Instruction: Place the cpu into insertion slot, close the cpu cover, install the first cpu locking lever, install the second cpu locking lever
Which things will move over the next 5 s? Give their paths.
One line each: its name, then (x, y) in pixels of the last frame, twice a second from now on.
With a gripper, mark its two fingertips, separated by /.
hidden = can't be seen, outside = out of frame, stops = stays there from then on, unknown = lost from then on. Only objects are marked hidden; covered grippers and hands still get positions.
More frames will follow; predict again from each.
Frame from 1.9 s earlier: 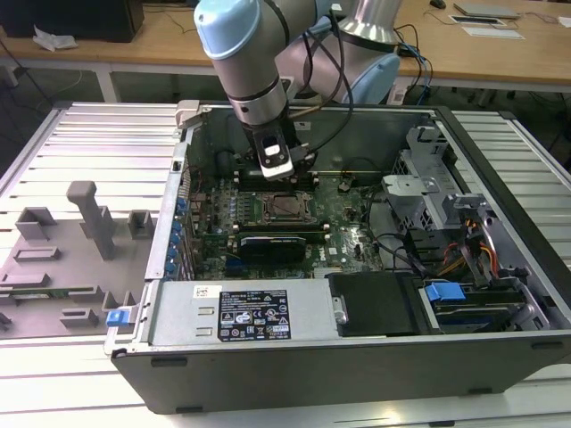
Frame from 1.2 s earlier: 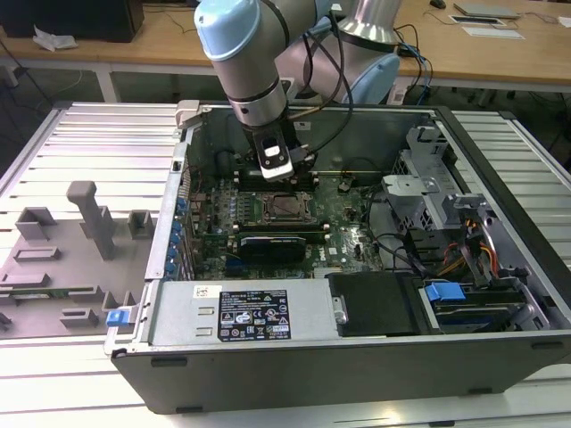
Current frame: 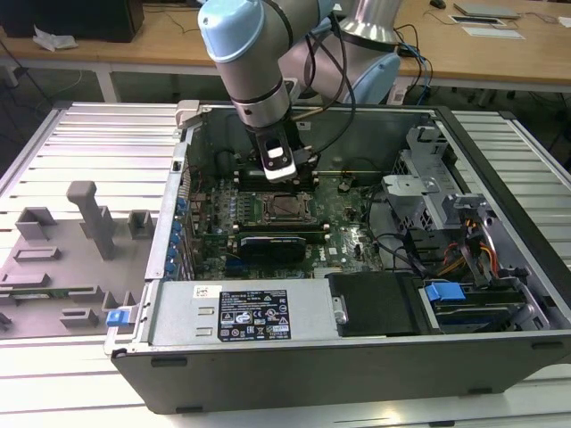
gripper: (295, 190)/(295, 190) (295, 189)/(295, 189) (296, 185)/(295, 185) (296, 180)/(296, 180) (297, 174)/(297, 174) (296, 174)/(295, 174) (287, 177)/(287, 177) (280, 178)/(280, 178) (280, 181)/(279, 181) (279, 185)/(279, 185) (279, 186)/(279, 186)

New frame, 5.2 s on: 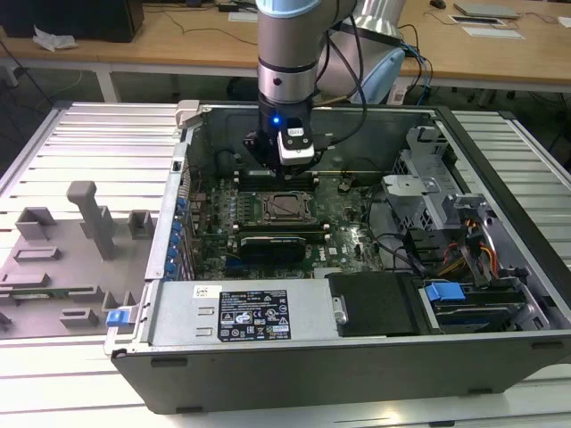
gripper: (281, 187)/(280, 187) (284, 188)/(284, 187) (284, 188)/(284, 188) (284, 188)/(284, 188) (284, 188)/(283, 188) (285, 189)/(285, 189) (285, 189)/(285, 189) (285, 191)/(285, 191) (285, 198)/(285, 198) (286, 200)/(285, 200) (286, 194)/(286, 194)

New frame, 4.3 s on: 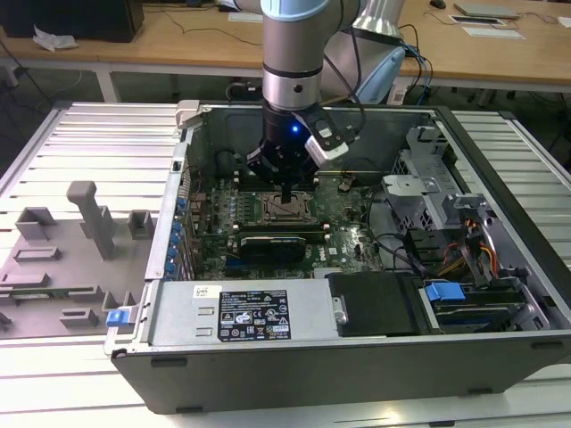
gripper: (285, 200)/(285, 200) (286, 197)/(285, 197) (286, 194)/(286, 194) (286, 194)/(286, 194) (286, 194)/(286, 194) (286, 193)/(286, 193) (287, 192)/(286, 192) (288, 204)/(287, 204) (287, 206)/(287, 206) (284, 211)/(283, 211) (279, 214)/(279, 214)

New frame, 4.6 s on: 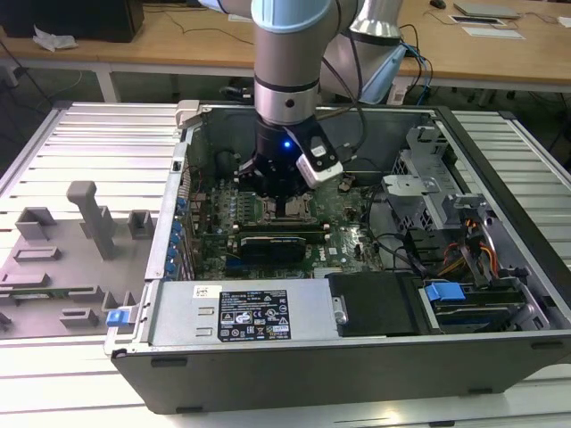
gripper: (281, 212)/(281, 212) (279, 214)/(279, 214) (277, 210)/(277, 210) (277, 213)/(276, 213) (274, 213)/(273, 213) (270, 215)/(270, 215) (268, 216)/(267, 216) (264, 217)/(264, 217) stops

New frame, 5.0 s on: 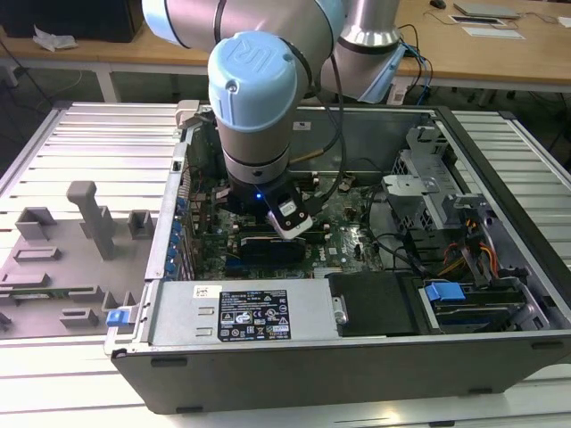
gripper: (261, 219)/(261, 219) (260, 219)/(260, 219) (260, 212)/(260, 212) (262, 207)/(262, 207) (269, 208)/(269, 208) (278, 208)/(278, 208) (286, 210)/(285, 210) (288, 213)/(288, 213) (288, 205)/(287, 205) (287, 201)/(287, 201) (287, 199)/(287, 199)

